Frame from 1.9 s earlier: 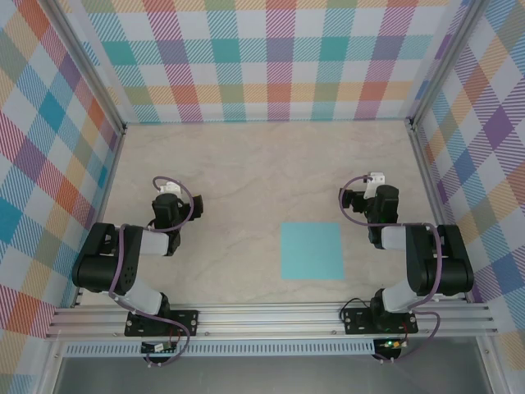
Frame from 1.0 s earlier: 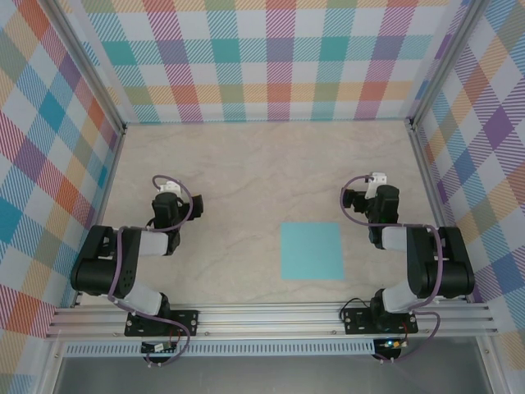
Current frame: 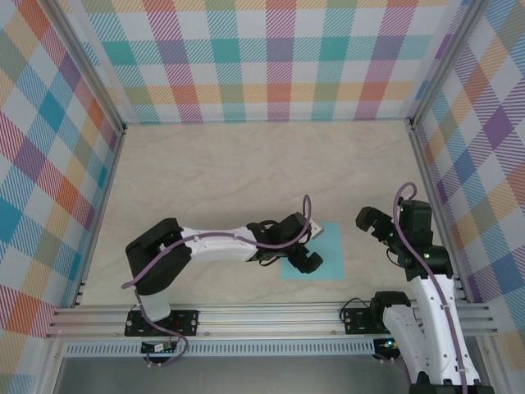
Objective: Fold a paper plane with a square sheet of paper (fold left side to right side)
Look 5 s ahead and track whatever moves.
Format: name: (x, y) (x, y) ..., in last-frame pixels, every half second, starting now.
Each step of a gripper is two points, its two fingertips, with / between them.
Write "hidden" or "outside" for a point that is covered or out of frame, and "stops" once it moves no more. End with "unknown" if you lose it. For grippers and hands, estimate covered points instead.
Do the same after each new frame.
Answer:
light blue paper sheet: (312, 250) (312, 250) (306, 241) (286, 222) (286, 222) (286, 222) (286, 221) (284, 219) (280, 221) (283, 218) (287, 190)
robot's left gripper: (296, 237)/(316, 258) (295, 238)/(315, 258) (289, 230)/(310, 248) (270, 212)/(292, 228) (261, 212)/(283, 225) (266, 233)/(282, 235) (265, 236)/(281, 236) (266, 235)/(280, 235) (258, 232)/(273, 231) (232, 216)/(244, 210) (237, 190)/(246, 186)
robot's right gripper: (364, 215)/(391, 229) (365, 216)/(392, 231) (365, 215)/(391, 231) (361, 216)/(387, 231) (326, 211)/(351, 221) (297, 192)/(318, 197) (288, 197)/(310, 201) (278, 211)/(298, 213) (283, 219)/(294, 219) (287, 213)/(293, 216) (293, 182)/(296, 184)

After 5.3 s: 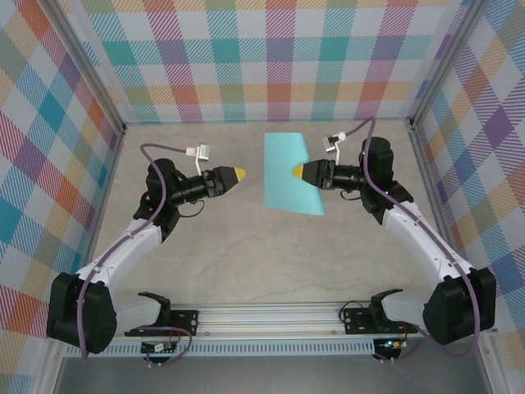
light blue paper sheet: (290, 173) (283, 174) (275, 178) (278, 200) (272, 219) (272, 217) (275, 215) (278, 216) stops
robot's left gripper: (239, 175)/(245, 173) (253, 174)/(257, 175) (261, 175)/(262, 176) (262, 202)/(262, 202) (256, 212)/(256, 212) (254, 214)/(260, 211) (257, 202)/(264, 197) (268, 204)/(275, 199) (272, 203)/(278, 198) stops
robot's right gripper: (293, 172)/(295, 173) (283, 175)/(284, 175) (282, 176)/(284, 175) (302, 188)/(325, 189) (289, 211)/(296, 213) (287, 216)/(293, 218) (287, 217)/(293, 218) (286, 216)/(292, 218) (286, 214)/(294, 217) (280, 199)/(286, 205) (278, 204)/(279, 205)

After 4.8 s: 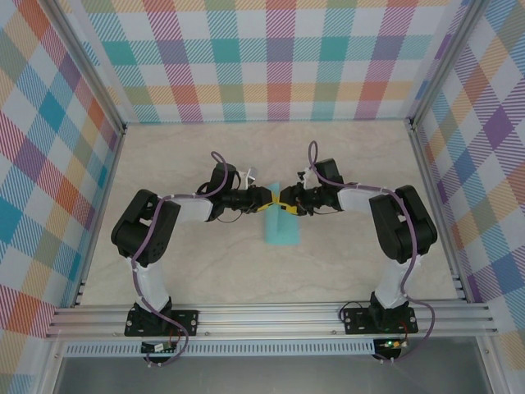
robot's left gripper: (273, 203)/(277, 200) (267, 201)/(274, 197) (269, 217)/(280, 215) (269, 219)/(280, 217) (271, 220)/(281, 218) stops
robot's right gripper: (276, 202)/(281, 207) (283, 207)/(283, 207) (293, 211)/(293, 211) (293, 211)/(294, 211) (297, 206)/(307, 209) (310, 209)/(322, 211) (311, 208)/(323, 211) (309, 210)/(320, 213) (307, 210)/(318, 213) (305, 210)/(313, 212) (302, 213)/(307, 214)

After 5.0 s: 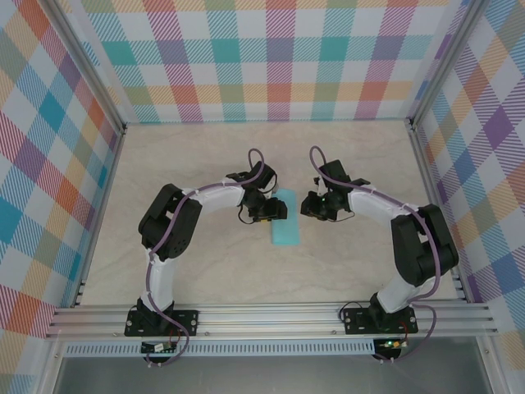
robot's left gripper: (271, 220)/(284, 219) (271, 220)/(284, 219) (271, 220)/(284, 219) (271, 220)/(284, 219) (271, 220)/(284, 219) (277, 210)/(283, 209) (284, 219)/(287, 219) (277, 220)/(280, 220) (265, 215)/(265, 215) (280, 212)/(280, 212) (274, 208)/(274, 208)
robot's right gripper: (303, 213)/(307, 214) (298, 221)/(300, 222) (297, 221)/(299, 221) (295, 223)/(296, 223) stops

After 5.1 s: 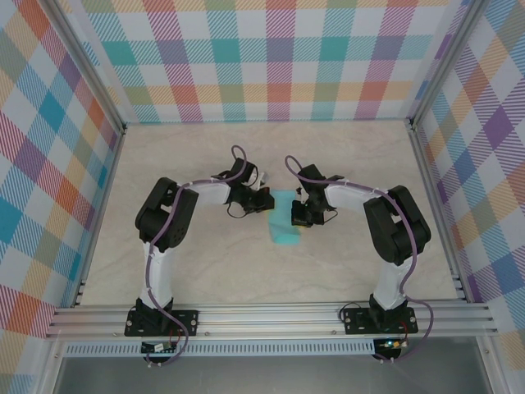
robot's left gripper: (273, 207)/(273, 207) (264, 198)/(264, 198) (279, 198)/(279, 198) (276, 195)/(276, 195) (255, 188)/(255, 188) (280, 210)/(280, 210) (279, 216)/(279, 216) (279, 216)/(279, 216) (279, 217)/(279, 217) (278, 228)/(278, 228) (278, 238)/(278, 238)
robot's right gripper: (296, 225)/(296, 225) (296, 225)/(296, 225) (296, 225)/(296, 225) (296, 225)/(296, 225) (295, 226)/(296, 226) (295, 226)/(295, 226) (295, 225)/(295, 225) (296, 201)/(296, 201) (286, 203)/(286, 204) (287, 206)/(287, 206) (286, 209)/(286, 209)

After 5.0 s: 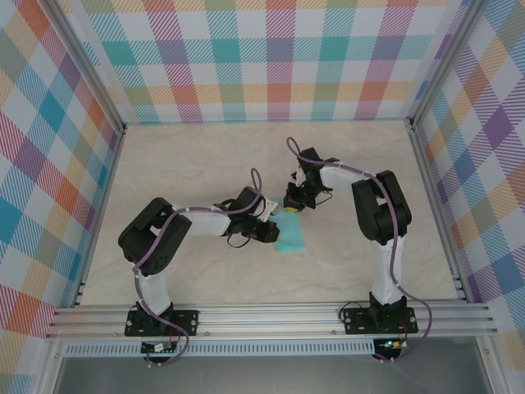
robot's left gripper: (278, 238)/(278, 238) (280, 248)/(280, 248) (280, 259)/(280, 259) (265, 249)/(265, 249) (272, 208)/(272, 208) (278, 205)/(278, 205) stops
robot's right gripper: (286, 209)/(286, 209) (286, 211)/(286, 211) (286, 211)/(286, 211) (289, 212)/(289, 212) (296, 195)/(308, 199) (296, 222)/(312, 228) (294, 226)/(307, 233) (292, 228)/(304, 234) (284, 227)/(297, 232) (287, 210)/(304, 216) (285, 211)/(298, 217)

